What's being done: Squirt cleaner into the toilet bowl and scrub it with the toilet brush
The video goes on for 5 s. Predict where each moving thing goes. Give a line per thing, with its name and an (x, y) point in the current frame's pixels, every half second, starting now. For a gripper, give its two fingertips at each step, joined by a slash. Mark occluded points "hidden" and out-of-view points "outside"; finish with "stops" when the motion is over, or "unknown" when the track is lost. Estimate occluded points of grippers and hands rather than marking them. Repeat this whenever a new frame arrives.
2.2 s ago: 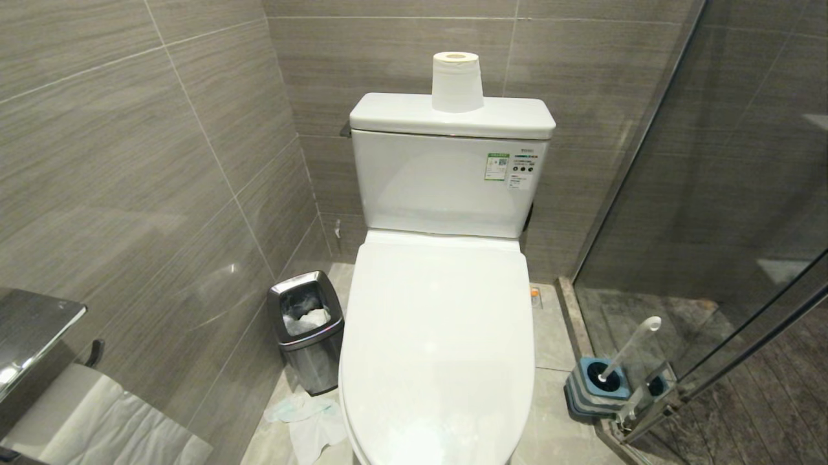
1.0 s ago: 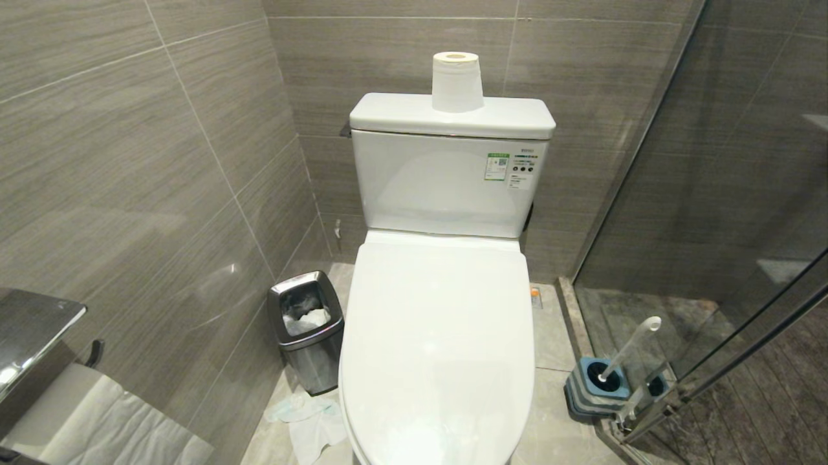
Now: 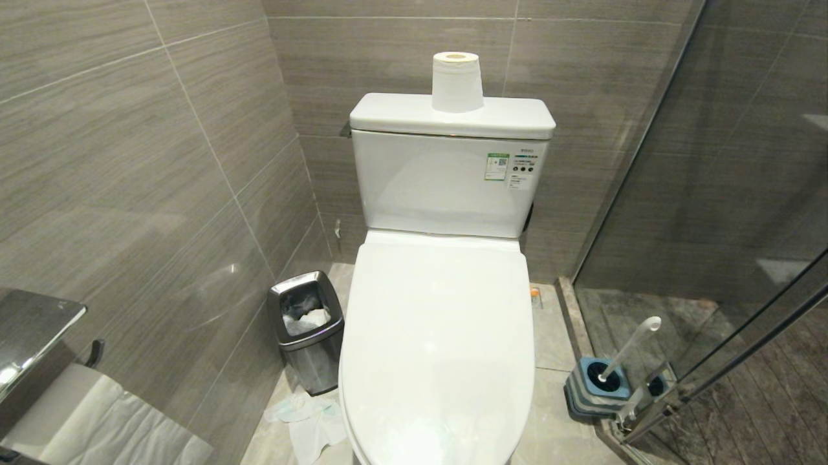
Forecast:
robot's left gripper: outside outside (48, 415)/(51, 417) (96, 453)/(98, 455) outside outside outside outside outside (223, 447)/(224, 448) (259, 438)/(260, 439)

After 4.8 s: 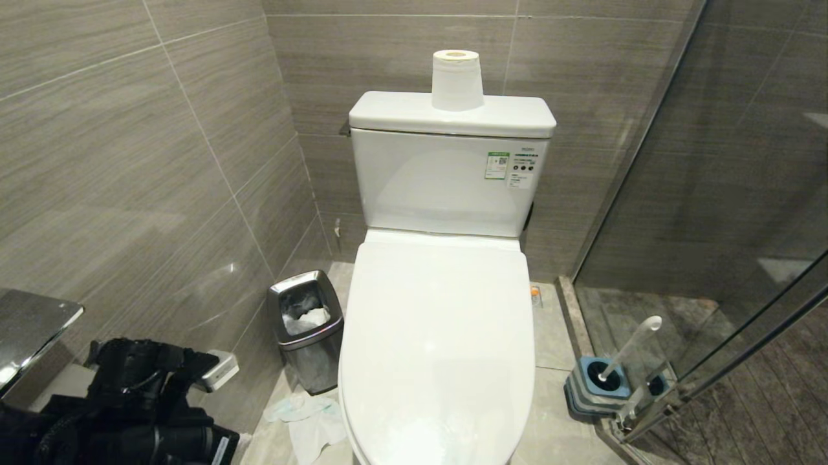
robot's left gripper: (246, 437)/(248, 438) (280, 435)/(281, 435) (307, 408)/(309, 408) (313, 388)/(314, 387) (312, 395)/(313, 395) (315, 409)/(316, 409) (312, 406)/(313, 406) (309, 392)/(310, 391) (307, 387)/(307, 387) (309, 395)/(309, 395) (308, 411)/(313, 397)

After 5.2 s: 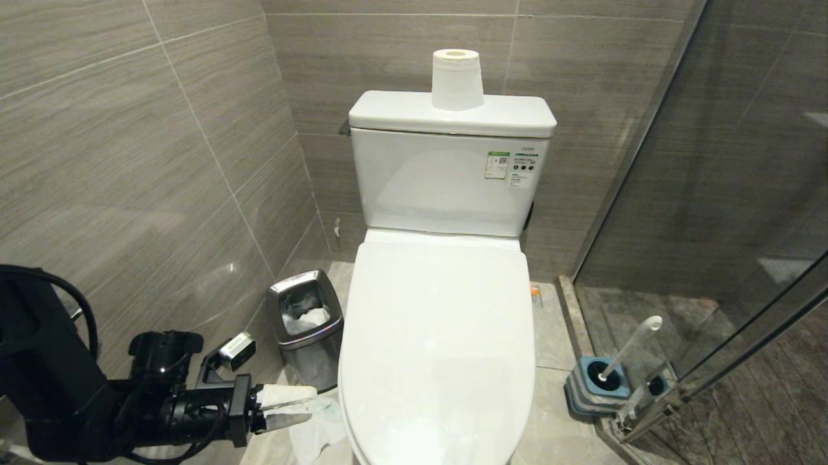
robot's left gripper: (309, 414)/(314, 396) (313, 408)/(317, 386) (312, 408)/(325, 391) (317, 413)/(329, 397) (319, 406)/(330, 391) (320, 409)/(331, 394) (320, 411)/(331, 396) (322, 412)/(331, 405) (320, 414)/(330, 408) (317, 415)/(326, 404) (311, 400)/(319, 384)

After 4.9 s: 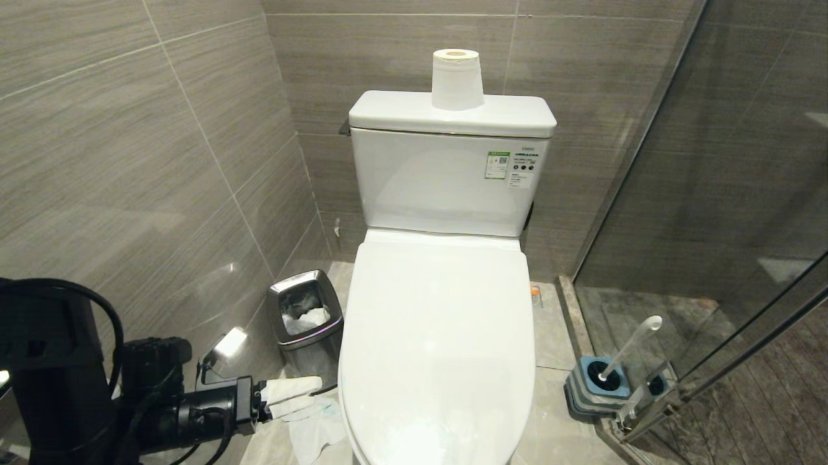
robot's left gripper: (312, 401)/(320, 385) (311, 400)/(319, 385) (314, 404)/(321, 390) (310, 403)/(316, 390) (303, 398)/(308, 384) (300, 396)/(304, 384) (300, 395)/(306, 383) (301, 402)/(306, 388) (291, 420)/(294, 403) (294, 437)/(291, 427) (303, 434)/(298, 430)

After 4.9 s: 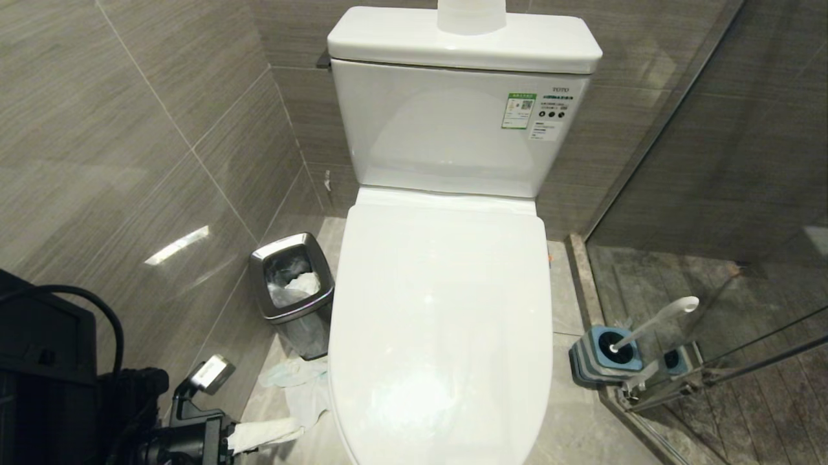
robot's left gripper: (302, 433)/(299, 428) (306, 439)/(293, 440) (324, 433)/(327, 430) (327, 415)/(337, 406) (322, 408)/(331, 394) (325, 412)/(335, 396) (333, 413)/(345, 398) (338, 413)/(352, 400) (340, 413)/(357, 400) (348, 420)/(366, 408) (350, 428)/(363, 411)

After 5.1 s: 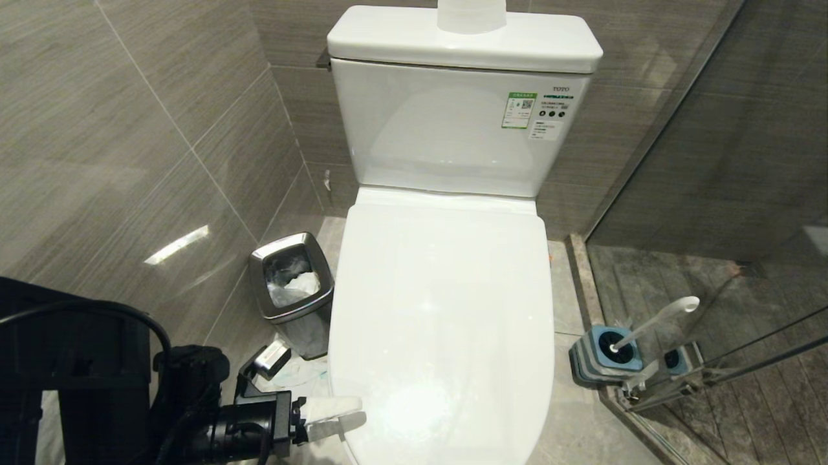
white toilet lid and seat: (440, 347) (441, 347) (441, 347) (443, 347) (444, 347) (443, 347) (444, 347) (446, 345) (449, 338) (453, 325) (457, 300)
robot's left gripper: (350, 430)/(362, 412) (353, 423)/(364, 404) (360, 415)/(370, 397) (364, 402)/(374, 388) (369, 398)/(379, 386) (353, 379)/(359, 363) (354, 374)/(358, 352) (363, 371)/(364, 341) (378, 356)/(375, 321) (373, 332)/(360, 289) (385, 314)/(369, 266)

